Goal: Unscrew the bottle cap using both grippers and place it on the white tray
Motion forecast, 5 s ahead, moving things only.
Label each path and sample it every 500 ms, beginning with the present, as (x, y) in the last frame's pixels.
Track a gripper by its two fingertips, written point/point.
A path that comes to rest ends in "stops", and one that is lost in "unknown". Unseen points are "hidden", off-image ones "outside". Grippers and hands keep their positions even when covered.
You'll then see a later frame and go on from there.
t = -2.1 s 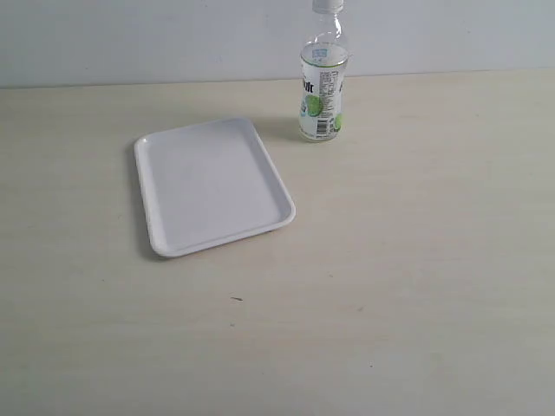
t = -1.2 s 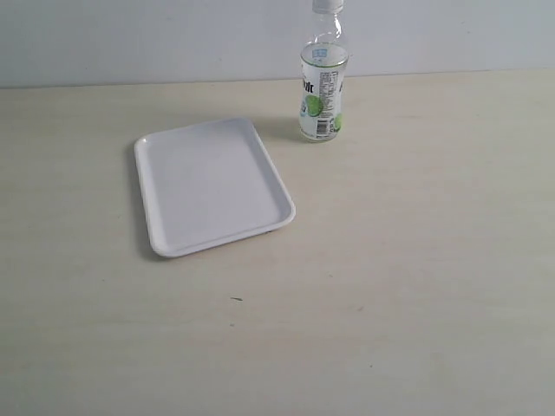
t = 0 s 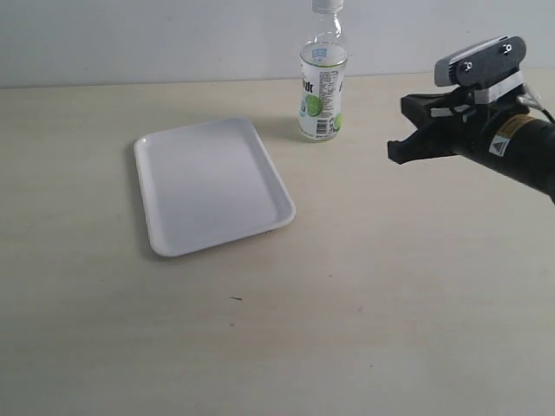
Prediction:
robot's right gripper: (406, 102)/(406, 101) (384, 128)/(415, 113) (357, 142)/(402, 115) (356, 141)/(401, 113) (355, 142)/(399, 113) (338, 123)/(384, 87) (330, 116)/(375, 85) (330, 102)/(375, 74) (317, 104)/(359, 76) (303, 105)/(341, 76) (296, 94)/(337, 68)

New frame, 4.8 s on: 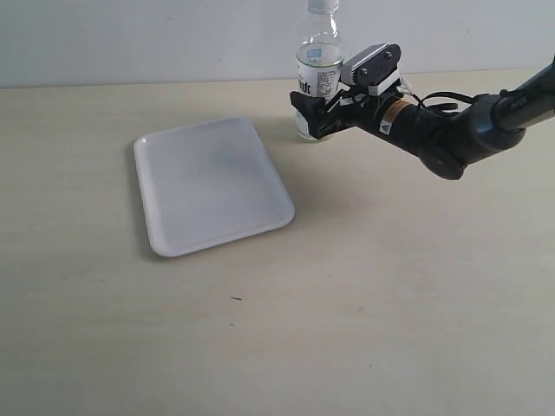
clear plastic bottle with white cap: (319, 78) (319, 78) (319, 78) (321, 79) (318, 78) (316, 78) (316, 78) (313, 78) (306, 79) (302, 80) (300, 80)
robot's left gripper: outside outside outside outside outside outside outside outside outside outside outside/(285, 29)
robot's right gripper: (292, 95)/(332, 67) (298, 104)/(339, 77) (296, 95)/(337, 69) (298, 95)/(325, 77) (296, 97)/(323, 79) (295, 99)/(322, 79) (296, 99)/(322, 80) (293, 103)/(318, 81) (287, 109)/(310, 84) stops

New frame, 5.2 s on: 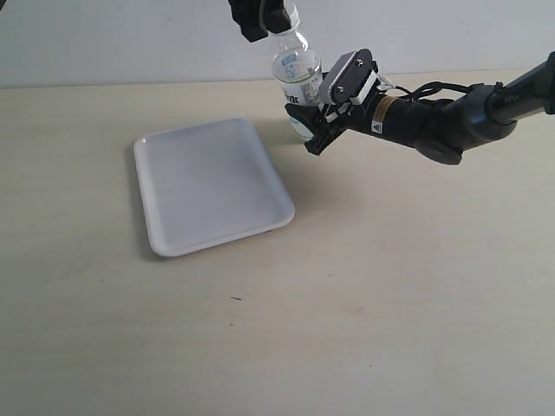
robot's left gripper: outside/(285, 32) outside/(293, 19) outside/(272, 36) outside/(291, 18) outside/(303, 1) outside (247, 5)/(283, 28) outside/(288, 23) (254, 0)/(289, 27) (257, 6)/(291, 32) (263, 11)/(285, 27)

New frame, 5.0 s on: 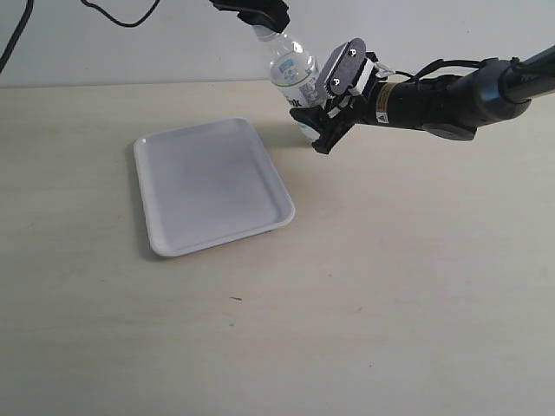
clear plastic bottle with white cap: (297, 80) (297, 81) (297, 81) (298, 81) (298, 81) (299, 80) (299, 81) (299, 81) (303, 81) (309, 80) (309, 78)
robot's left gripper: (263, 11)/(285, 27) (258, 5)/(292, 31) (255, 17)/(288, 43) (258, 16)/(282, 51) (261, 4)/(270, 52) (264, 16)/(269, 46) (265, 24)/(272, 52) (260, 33)/(278, 51) (266, 41)/(294, 43) (257, 41)/(287, 45) outside

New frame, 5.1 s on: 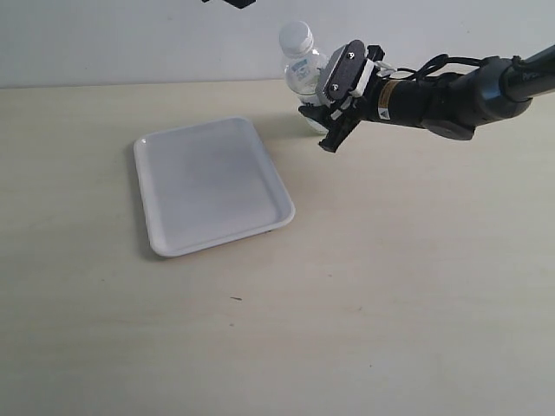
robot's left gripper: outside/(251, 5) (310, 5)/(291, 59) (310, 12)/(290, 65) (292, 13)/(272, 63) (297, 7)/(275, 57) (296, 7)/(276, 55) outside/(267, 45) outside/(253, 27) outside/(241, 35) outside/(248, 49) outside/(260, 52)

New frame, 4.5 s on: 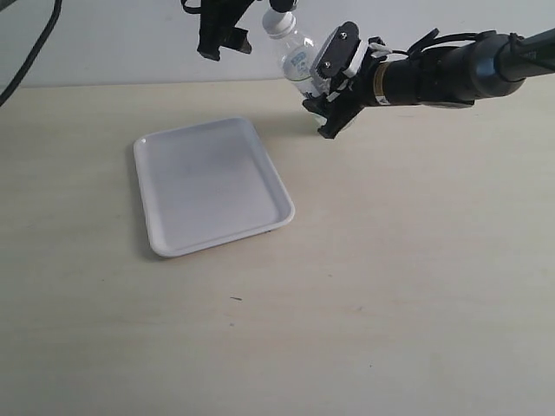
robot's left gripper: outside/(247, 50) outside/(260, 52) (280, 5)/(267, 46) outside/(276, 45) (286, 9)/(274, 60) (282, 5)/(271, 56) (279, 13)/(271, 49) (278, 14)/(270, 50) (280, 21)/(282, 55) (283, 23)/(291, 55) (277, 26)/(295, 51)

